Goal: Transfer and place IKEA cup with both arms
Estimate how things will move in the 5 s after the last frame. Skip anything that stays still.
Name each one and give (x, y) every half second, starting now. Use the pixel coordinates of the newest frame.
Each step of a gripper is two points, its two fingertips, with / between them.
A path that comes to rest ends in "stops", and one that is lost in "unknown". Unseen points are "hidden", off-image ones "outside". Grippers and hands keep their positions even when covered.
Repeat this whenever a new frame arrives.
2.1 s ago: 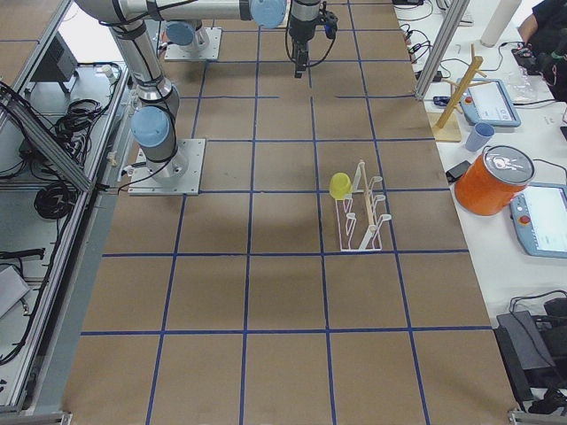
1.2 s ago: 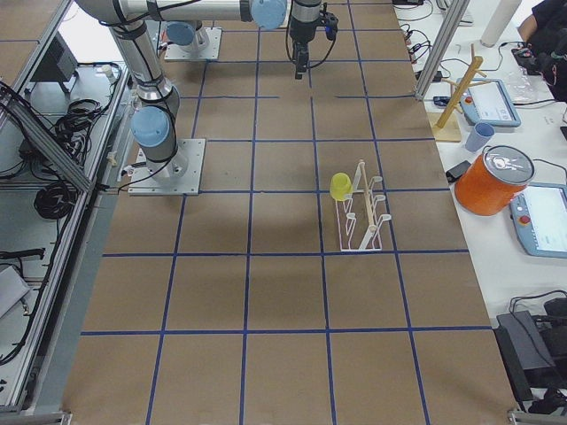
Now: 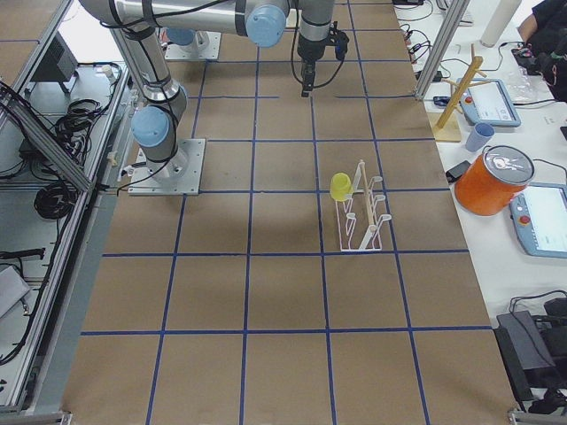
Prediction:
robot's right gripper: (304, 76)/(304, 95) (310, 102)/(312, 124) (310, 102)/(311, 125) (319, 110)/(322, 131) (323, 121)/(326, 144) (334, 153)/(338, 176) (339, 164)/(344, 188) (339, 168)/(343, 192) (338, 171)/(342, 195) (338, 173)/(342, 196) (337, 173)/(340, 191)

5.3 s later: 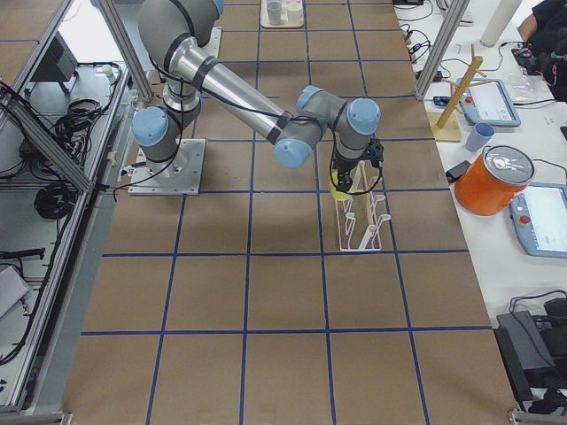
yellow cup: (341, 186) (341, 184) (340, 179) (337, 170) (329, 148) (332, 116) (334, 99) hidden hidden hidden hidden
robot's right gripper: (336, 169)/(339, 190) (335, 170)/(338, 190) (334, 171)/(337, 187) (330, 158)/(333, 175) (319, 135)/(321, 153) (320, 113)/(322, 130) (328, 68)/(332, 87) (326, 21)/(329, 40) outside/(323, 11) outside/(318, 5) outside/(318, 4)

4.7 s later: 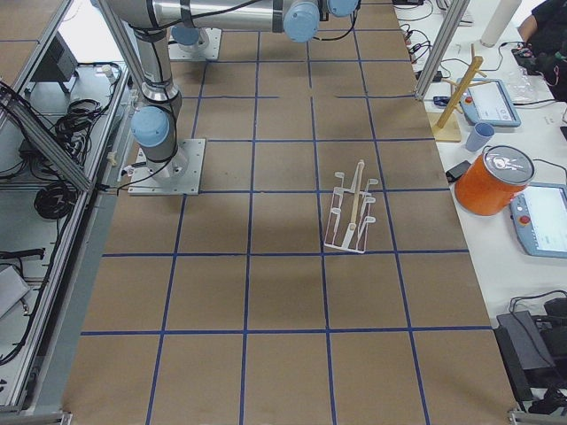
robot's right gripper: outside/(318, 4) outside/(318, 3) outside/(318, 2) outside/(318, 5) outside/(318, 13) (314, 4)/(310, 33) (305, 47)/(301, 71) (307, 56)/(301, 75) (310, 59)/(306, 76) (313, 68)/(310, 86) (309, 71)/(306, 89)

